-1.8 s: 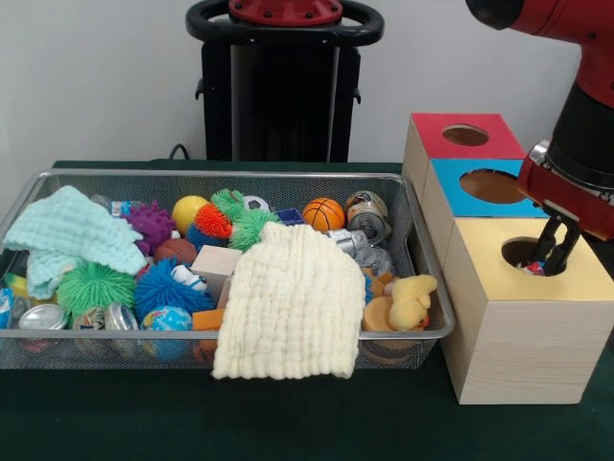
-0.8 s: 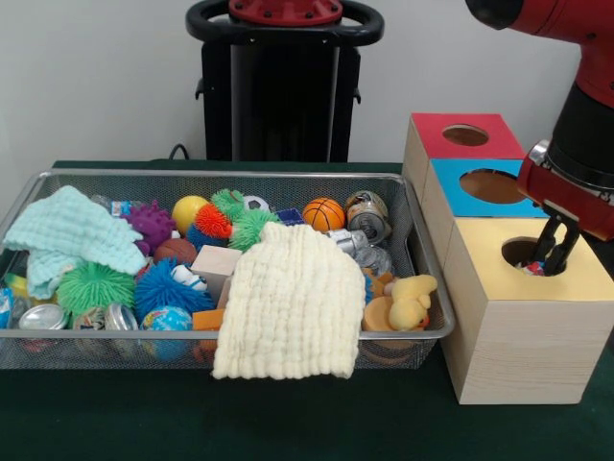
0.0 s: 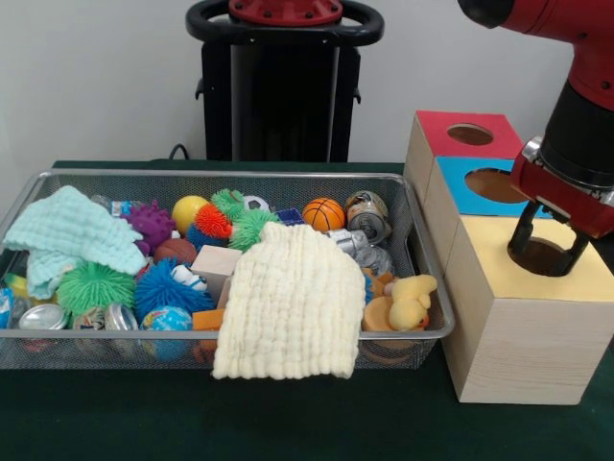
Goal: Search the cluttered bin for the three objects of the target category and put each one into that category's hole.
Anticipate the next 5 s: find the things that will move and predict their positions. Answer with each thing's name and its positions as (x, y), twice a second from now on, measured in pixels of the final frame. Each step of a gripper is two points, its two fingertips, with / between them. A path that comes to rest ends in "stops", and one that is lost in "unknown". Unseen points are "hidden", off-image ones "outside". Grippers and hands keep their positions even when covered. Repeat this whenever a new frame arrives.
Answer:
gripper: (543, 269)/(511, 249) (543, 269)/(511, 249) (543, 269)/(511, 249) (527, 259)/(526, 258) (528, 256)/(528, 256) (526, 249)/(526, 249) (527, 211)/(527, 211) (539, 179)/(539, 179) (533, 143)/(533, 143) (486, 124)/(486, 124) (464, 122)/(464, 122)

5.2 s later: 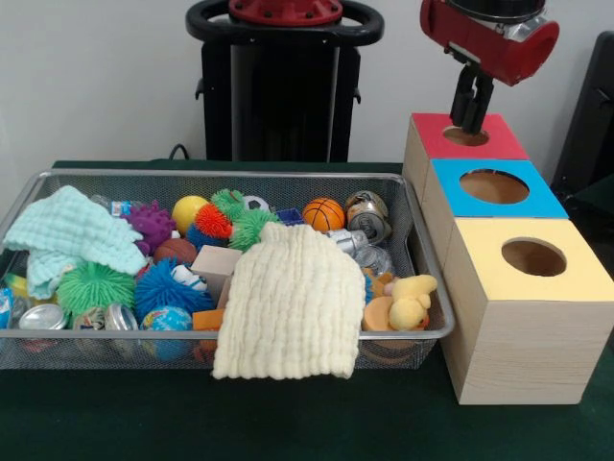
gripper: (458, 123)/(458, 123) (433, 125)/(433, 125) (385, 147)/(385, 147) (327, 160)/(327, 160) (333, 166)/(333, 166) (353, 181)/(353, 181) (357, 195)/(357, 195) (360, 205)/(360, 205) (359, 213)/(359, 213) (351, 218)/(351, 218) (347, 220)/(347, 220)

